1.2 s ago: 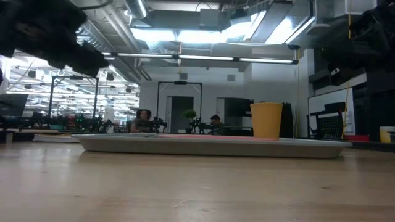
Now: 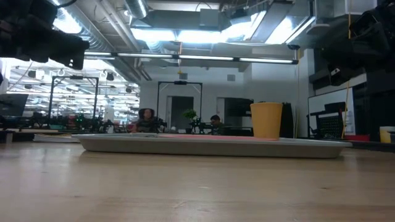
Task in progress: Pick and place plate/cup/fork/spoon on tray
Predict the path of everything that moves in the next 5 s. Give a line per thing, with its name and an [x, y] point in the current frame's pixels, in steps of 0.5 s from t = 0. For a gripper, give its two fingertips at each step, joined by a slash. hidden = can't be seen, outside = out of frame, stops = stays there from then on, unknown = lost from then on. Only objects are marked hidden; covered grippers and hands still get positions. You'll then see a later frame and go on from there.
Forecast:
robot's right gripper: [332, 43]/[324, 50] [332, 43]/[324, 50] [332, 43]/[324, 50] [333, 43]/[325, 50] [322, 39]/[317, 49] [326, 45]/[319, 49] [322, 55]/[316, 59] stops

